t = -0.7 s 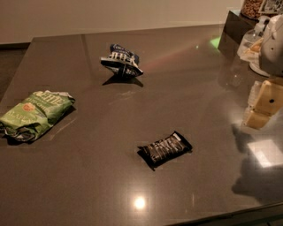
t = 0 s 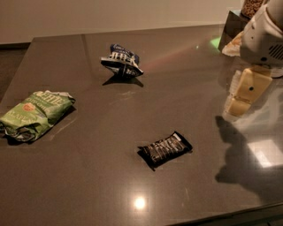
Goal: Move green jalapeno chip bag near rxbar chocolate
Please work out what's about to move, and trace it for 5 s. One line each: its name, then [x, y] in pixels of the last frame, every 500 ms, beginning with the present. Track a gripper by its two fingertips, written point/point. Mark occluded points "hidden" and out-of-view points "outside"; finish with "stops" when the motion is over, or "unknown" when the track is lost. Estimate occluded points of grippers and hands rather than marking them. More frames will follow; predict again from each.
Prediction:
robot gripper with tan fingers: [229, 118]/[223, 52] [197, 112]/[190, 49] [164, 105]/[158, 47] [136, 102]/[128, 46] [119, 105]/[108, 52] [106, 108]/[91, 58] [98, 111]/[81, 63] [90, 113]/[71, 68] [78, 115]/[58, 72] [67, 115]/[49, 81] [63, 113]/[52, 95]

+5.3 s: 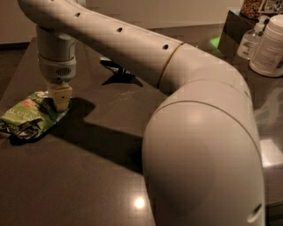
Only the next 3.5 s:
green jalapeno chip bag: [35, 114] [55, 113] [80, 111] [110, 109] [133, 107] [148, 108] [154, 111] [155, 114]
robot gripper with tan fingers: [62, 111]/[57, 103] [77, 102]/[73, 96] [100, 96]/[96, 90] [126, 90]/[122, 84] [149, 88]/[145, 82] [165, 91]/[162, 85] [178, 102]/[169, 79] [187, 111]/[172, 72]

